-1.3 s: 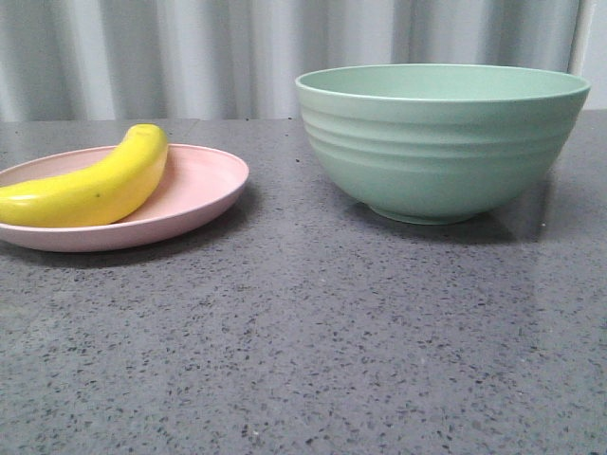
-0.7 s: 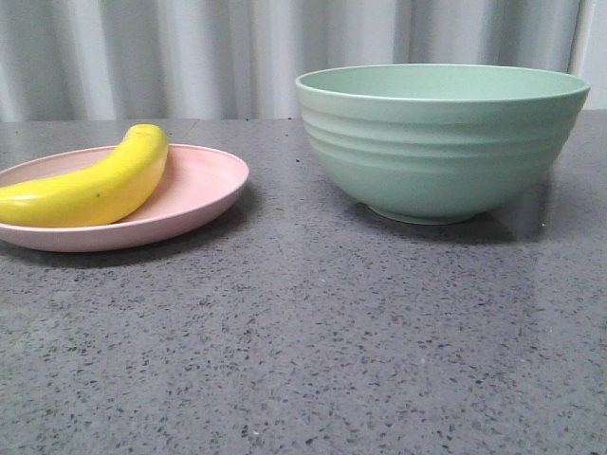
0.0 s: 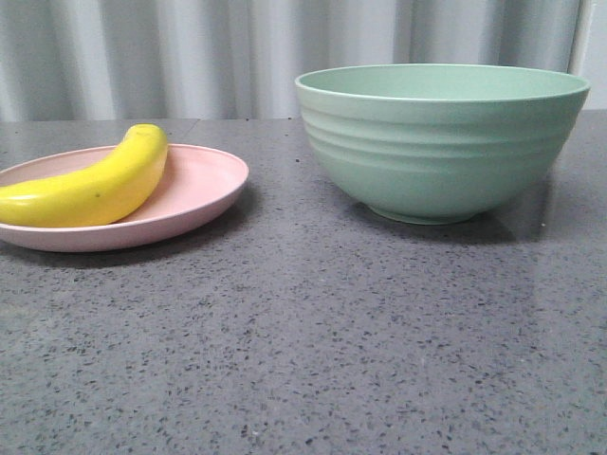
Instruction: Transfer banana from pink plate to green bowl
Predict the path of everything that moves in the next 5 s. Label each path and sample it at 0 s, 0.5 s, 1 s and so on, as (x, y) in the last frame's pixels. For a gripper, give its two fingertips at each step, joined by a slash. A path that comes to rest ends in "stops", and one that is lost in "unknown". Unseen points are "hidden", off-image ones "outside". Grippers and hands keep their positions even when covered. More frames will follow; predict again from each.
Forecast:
yellow banana: (91, 185) (91, 185) (91, 185) (91, 185) (91, 185) (91, 185) (91, 185) (91, 185) (91, 185) (78, 185) (97, 136)
black gripper: outside outside outside outside outside outside outside (104, 91)/(36, 91) (126, 180)/(62, 168) (106, 214)/(53, 197) (129, 168)/(82, 151)

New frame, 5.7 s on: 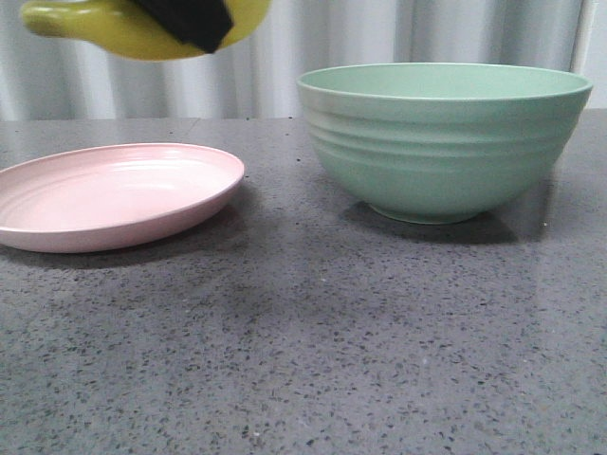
yellow banana: (156, 21) (193, 23) (224, 26) (249, 21) (353, 16) (375, 70) (400, 111) (401, 114) stops
black gripper: (214, 45)/(166, 33) (254, 51)/(205, 36) (286, 57)/(237, 39) (290, 56)/(237, 38) outside outside outside outside outside outside outside

